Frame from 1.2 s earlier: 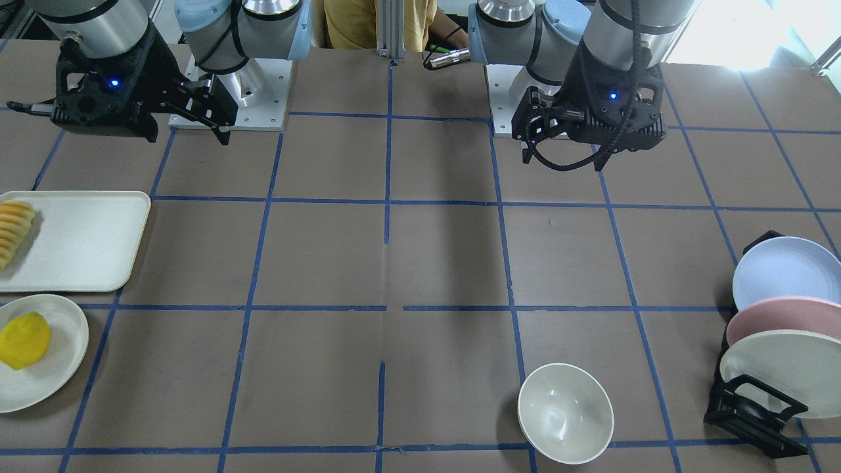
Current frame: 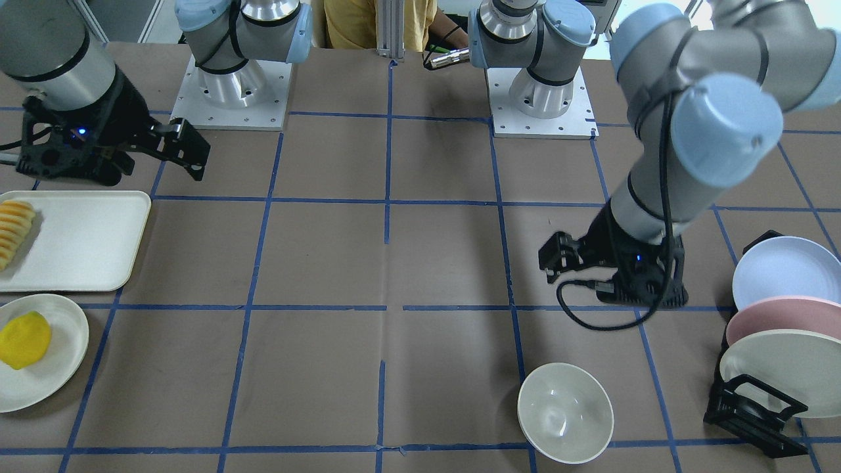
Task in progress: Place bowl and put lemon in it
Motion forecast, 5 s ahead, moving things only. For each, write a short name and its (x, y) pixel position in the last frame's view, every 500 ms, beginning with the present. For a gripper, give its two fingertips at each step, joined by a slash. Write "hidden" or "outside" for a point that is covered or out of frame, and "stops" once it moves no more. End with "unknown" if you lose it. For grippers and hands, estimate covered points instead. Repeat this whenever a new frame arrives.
white bowl: (565, 414) (565, 414) (565, 414) (565, 413) (560, 396) (511, 360) (470, 334) (437, 317) (404, 300) (396, 299) (390, 300)
yellow lemon: (24, 339) (24, 339) (24, 339) (24, 339) (22, 339) (21, 337) (50, 326) (99, 308) (148, 290) (188, 284) (227, 280)
robot's left gripper: (612, 279)/(552, 274) (640, 374)/(585, 370) (624, 400)/(575, 397) (600, 398)/(585, 397) (598, 400)/(598, 400) (568, 373)/(568, 373) (472, 309)/(472, 309) (445, 298)/(445, 298) (442, 302)/(442, 302) (430, 300)/(430, 300) (451, 302)/(422, 301)
robot's right gripper: (198, 175)/(134, 169) (100, 224)/(36, 218) (60, 297)/outside (27, 330)/outside (38, 343)/outside (41, 342)/outside (30, 331)/outside (82, 306)/(44, 301) (169, 292)/(130, 287) (224, 284)/(184, 280) (267, 279)/(228, 275)

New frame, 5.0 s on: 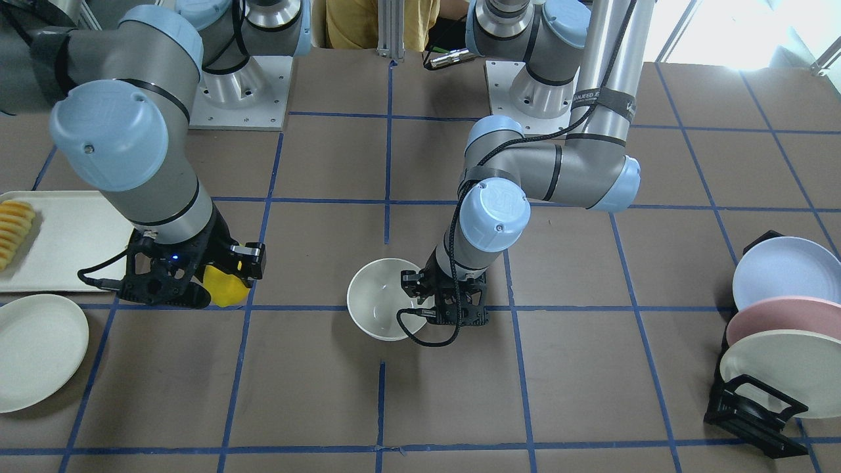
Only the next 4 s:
yellow lemon: (227, 280) (293, 287) (359, 295) (388, 302) stops
robot's left gripper: (451, 302)/(422, 301) (535, 268)/(482, 262) (598, 210)/(538, 202) (610, 175)/(548, 169) (610, 169)/(546, 165) stops
robot's right gripper: (267, 279)/(228, 275) (316, 282)/(279, 279) (390, 295)/(355, 291) (405, 300)/(373, 296) (404, 305)/(374, 301) (402, 308)/(371, 304) (396, 296)/(345, 287) (282, 256)/(226, 237) (224, 178)/(160, 165)

